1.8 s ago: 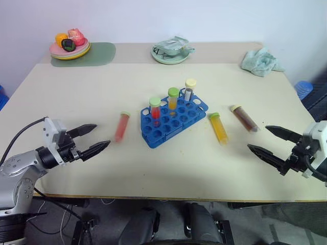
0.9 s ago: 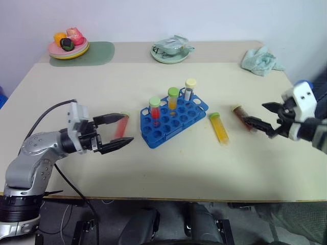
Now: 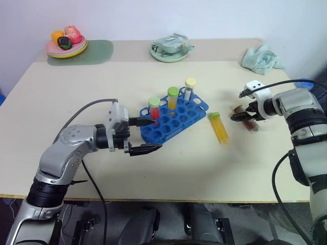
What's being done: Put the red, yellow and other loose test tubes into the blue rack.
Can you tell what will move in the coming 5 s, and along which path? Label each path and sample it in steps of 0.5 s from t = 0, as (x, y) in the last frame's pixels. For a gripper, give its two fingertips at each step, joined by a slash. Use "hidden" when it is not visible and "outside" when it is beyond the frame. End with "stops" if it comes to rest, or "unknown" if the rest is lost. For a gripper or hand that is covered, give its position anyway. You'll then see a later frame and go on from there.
brown test tube with cream cap: (245, 118) (227, 105) (201, 92) (193, 89) (193, 91) (188, 93) (184, 94) (187, 99) stops
yellow test tube with green cap: (219, 128) (216, 127) (213, 126) (208, 125) (205, 125) (204, 125) (204, 125) (205, 124) (206, 124) (201, 124) (190, 122)
red test tube with pale green cap: hidden (117, 128) (116, 128) (112, 129) hidden hidden hidden hidden hidden hidden (110, 129)
left gripper: (156, 121)/(162, 145) (150, 123)/(158, 147) (146, 123)/(155, 146) (142, 124)/(152, 145) (141, 125)/(151, 145) (142, 123)/(153, 143) (143, 121)/(155, 142) (146, 121)/(158, 142) (150, 121)/(161, 142) (150, 122)/(161, 143) (146, 123)/(157, 144)
right gripper: (240, 113)/(230, 118) (223, 98)/(215, 105) (202, 82)/(192, 87) (198, 79)/(186, 81) (199, 82)/(186, 84) (195, 82)/(181, 86) (192, 82)/(176, 88) (197, 94)/(181, 100) (201, 112)/(191, 116) (198, 118)/(191, 123) (188, 115)/(180, 123)

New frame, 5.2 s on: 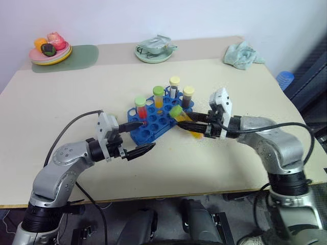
yellow test tube with green cap: (186, 122) (172, 101) (169, 97) (184, 116) (208, 134) (221, 144) (225, 143) (227, 137) (219, 135) (176, 125) (167, 103)
left gripper: (144, 123)/(156, 144) (135, 127)/(146, 146) (130, 125)/(144, 143) (131, 123)/(144, 142) (134, 124)/(146, 142) (136, 125)/(148, 143) (139, 127)/(151, 145) (141, 131)/(154, 148) (140, 131)/(152, 148) (135, 129)/(148, 148) (132, 128)/(145, 147)
right gripper: (183, 113)/(176, 124) (175, 91)/(164, 96) (173, 88)/(161, 91) (185, 107)/(175, 115) (203, 124)/(197, 136) (213, 132)/(209, 149) (222, 135)/(221, 156) (224, 130)/(222, 147) (216, 129)/(212, 140) (179, 120)/(170, 132) (172, 99)/(160, 106)

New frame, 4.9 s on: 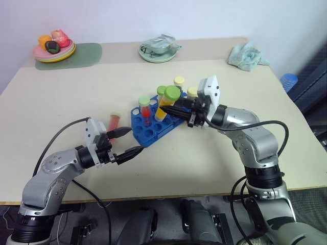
yellow test tube with green cap: (167, 103) (171, 101) (177, 103) (177, 106) (176, 107) (172, 110) stops
red test tube with pale green cap: (113, 128) (111, 128) (111, 128) (111, 128) (112, 128) (110, 129) (113, 128) (112, 129) (104, 128) (110, 123) (139, 109)
left gripper: (132, 129)/(145, 147) (132, 128)/(144, 146) (132, 127)/(144, 145) (132, 127)/(145, 145) (132, 126)/(144, 144) (132, 130)/(145, 147) (90, 110)/(111, 110) (106, 112)/(114, 115) (108, 114)/(114, 121) (114, 113)/(119, 115) (138, 99)/(148, 103)
right gripper: (172, 100)/(159, 107) (175, 98)/(164, 103) (181, 100)/(170, 105) (181, 104)/(170, 109) (180, 105)/(169, 111) (177, 101)/(166, 118) (190, 105)/(181, 128) (187, 95)/(178, 121) (188, 91)/(178, 117) (189, 94)/(179, 120) (196, 99)/(184, 122)

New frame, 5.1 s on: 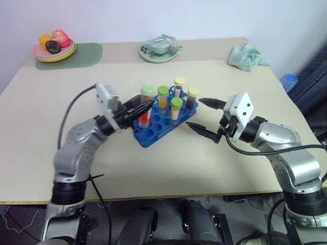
red test tube with pale green cap: (146, 106) (161, 109) (160, 112) (159, 113) (158, 114) (160, 114) (161, 114) (163, 114) (162, 114) (158, 117) (157, 123)
left gripper: (144, 95)/(155, 100) (159, 99)/(170, 105) (158, 102)/(169, 107) (157, 103)/(168, 108) (156, 104)/(167, 110) (159, 105)/(170, 110) (160, 105)/(170, 112) (163, 106)/(172, 113) (161, 105)/(171, 111) (155, 109)/(167, 114) (148, 116)/(158, 129)
right gripper: (198, 100)/(185, 122) (207, 99)/(192, 120) (208, 97)/(192, 119) (209, 95)/(192, 117) (208, 93)/(192, 116) (209, 96)/(192, 118) (209, 97)/(193, 119) (208, 96)/(192, 118) stops

